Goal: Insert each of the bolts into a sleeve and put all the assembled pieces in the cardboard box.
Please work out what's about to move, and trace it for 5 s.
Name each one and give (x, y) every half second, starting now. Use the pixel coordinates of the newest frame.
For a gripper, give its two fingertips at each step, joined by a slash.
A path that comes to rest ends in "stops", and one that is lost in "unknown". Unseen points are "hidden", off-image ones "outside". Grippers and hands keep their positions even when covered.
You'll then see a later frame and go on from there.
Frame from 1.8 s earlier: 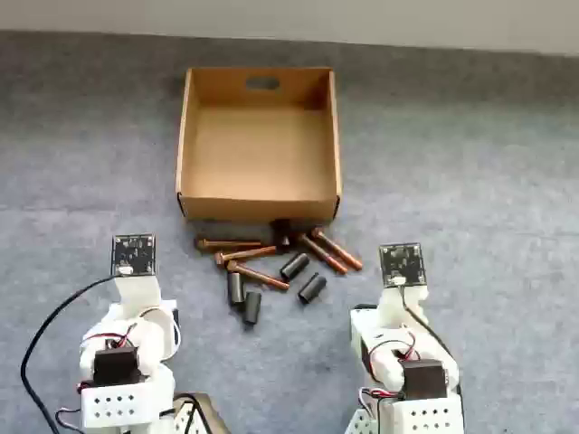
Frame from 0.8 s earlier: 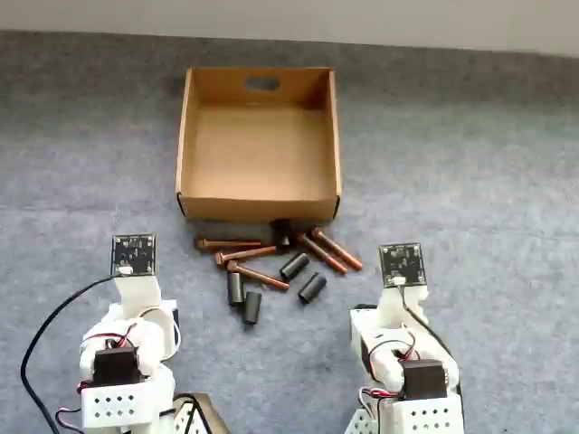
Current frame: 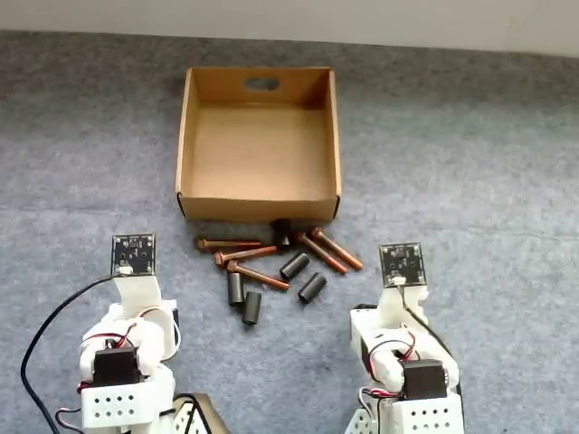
black sleeve: (312, 288) (312, 288) (312, 288) (312, 288) (312, 288) (312, 288) (312, 288) (313, 289) (315, 297) (325, 308) (345, 324)
right gripper: (364, 308)/(375, 307) (364, 308)/(375, 307) (361, 305)/(372, 304) (346, 271)/(355, 269) (345, 231)/(359, 227) (318, 263)/(345, 260) (306, 282)/(336, 277) (303, 293)/(331, 285) (306, 300)/(328, 292) (316, 311)/(335, 302) (336, 326)/(355, 318)

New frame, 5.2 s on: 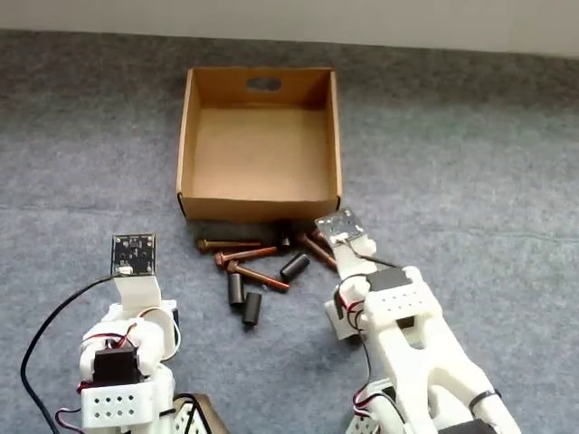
black sleeve: (353, 331) hidden hidden hidden hidden hidden hidden (356, 265) (357, 269) stops
left gripper: (145, 318)/(156, 318) (145, 318)/(156, 318) (145, 318)/(156, 318) (145, 318)/(156, 318) (145, 318)/(156, 318) (149, 289)/(161, 291) (152, 260)/(167, 263) (164, 241)/(182, 245) (207, 263)/(232, 265) (225, 269)/(250, 264) (224, 274)/(248, 269)
right gripper: (344, 332)/(363, 325) (345, 331)/(364, 323) (341, 331)/(360, 322) (349, 344)/(368, 335) (347, 335)/(366, 325) (347, 311)/(366, 304) (347, 287)/(366, 282) (347, 269)/(366, 266) (348, 273)/(367, 270) stops

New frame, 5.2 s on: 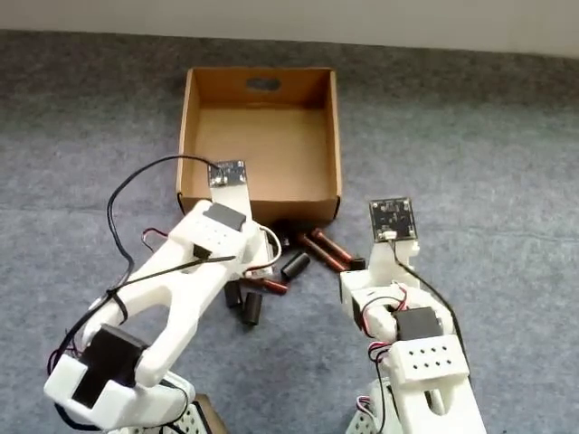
copper bolt: (257, 279) (260, 272) (259, 274) (260, 272) (261, 270) (258, 274) (254, 275) (209, 270) (155, 285) (154, 285) (168, 277)
black sleeve: (233, 291) (234, 290) (234, 290) (234, 290) (234, 293) (233, 298) hidden (207, 297) stops
black sleeve: (252, 307) (252, 307) (252, 307) (252, 307) (252, 307) (250, 309) (245, 312) (229, 320) stops
left gripper: (223, 276)/(246, 272) (234, 265)/(256, 259) (230, 267)/(253, 261) (232, 264)/(253, 259) (236, 261)/(256, 257) (238, 264)/(255, 260) (247, 258)/(261, 258) (203, 252)/(217, 253) (153, 266)/(167, 271) (154, 266)/(167, 272) (170, 259)/(183, 266)

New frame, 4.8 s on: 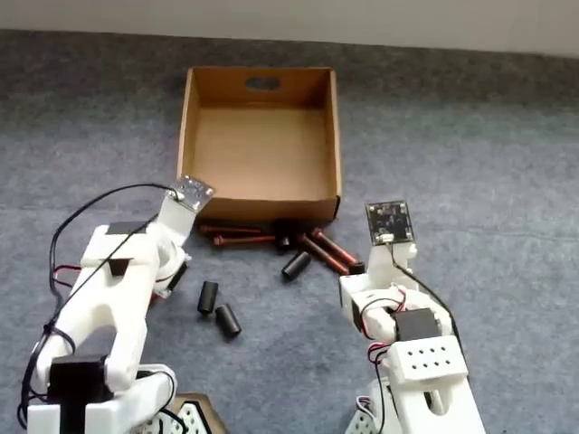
black sleeve: (357, 274) (357, 274) (357, 274) (357, 274) (357, 274) (357, 274) (354, 261) (347, 228) (339, 195) (338, 175) (328, 178)
copper bolt: (161, 281) (179, 271) (182, 270) (185, 269) (186, 270) (186, 272) (191, 255) (203, 211) (215, 167) (236, 133) (286, 125)
left gripper: (163, 262)/(175, 269) (181, 253)/(194, 260) (185, 252)/(197, 259) (188, 251)/(201, 259) (189, 252)/(202, 260) (190, 253)/(202, 261) (193, 238)/(207, 245) (201, 197)/(218, 202) (210, 156)/(229, 159) (228, 125)/(250, 126) (277, 119)/(301, 122)
right gripper: (348, 278)/(367, 275) (348, 278)/(367, 275) (348, 278)/(367, 275) (348, 278)/(367, 275) (348, 278)/(367, 275) (348, 278)/(367, 275) (345, 264)/(365, 261) (336, 229)/(358, 226) (328, 195)/(351, 192) (326, 174)/(351, 171) (314, 177)/(340, 175)

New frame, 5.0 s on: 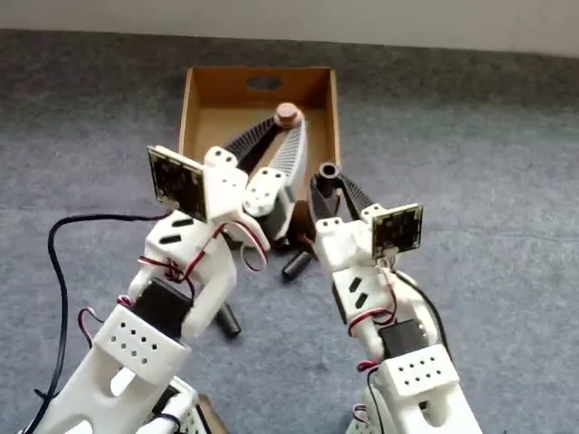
black sleeve: (328, 178) (328, 179) hidden hidden hidden hidden hidden (325, 152) (300, 118) hidden hidden
copper bolt: (285, 125) (305, 124) (319, 131) (324, 146) (323, 160) (323, 162) (324, 157) (326, 152) (300, 124) (297, 144) (297, 150)
left gripper: (276, 119)/(299, 122) (296, 117)/(320, 121) (310, 123)/(333, 128) (314, 138)/(336, 145) (313, 152)/(334, 160) (284, 165)/(303, 172) (232, 178)/(248, 184) (180, 192)/(193, 195) (176, 231)/(188, 234) (177, 237)/(189, 241) (177, 238)/(189, 241)
right gripper: (314, 177)/(340, 175) (313, 178)/(339, 175) (313, 180)/(339, 176) (313, 183)/(338, 180) (311, 189)/(335, 184) (310, 182)/(335, 178) (310, 166)/(336, 162) (309, 149)/(337, 146) (288, 121)/(312, 118) (287, 136)/(308, 133) (287, 141)/(307, 138)

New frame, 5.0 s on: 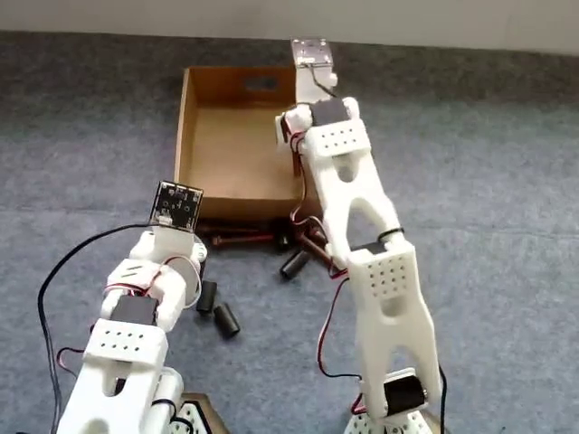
copper bolt: (297, 150) (297, 161) (297, 171) stops
black sleeve: (295, 265) (295, 265) (295, 265) (295, 265) (295, 265) (295, 265) (295, 265) hidden hidden (298, 278) (305, 290)
right gripper: (287, 141)/(307, 138) (287, 154)/(307, 151) (287, 160)/(310, 157) (285, 137)/(315, 133) (298, 102)/(331, 98) (323, 122)/(358, 117) (293, 258)/(321, 246) (280, 269)/(311, 260) (284, 273)/(310, 265) (288, 277)/(310, 269) (296, 292)/(315, 283)

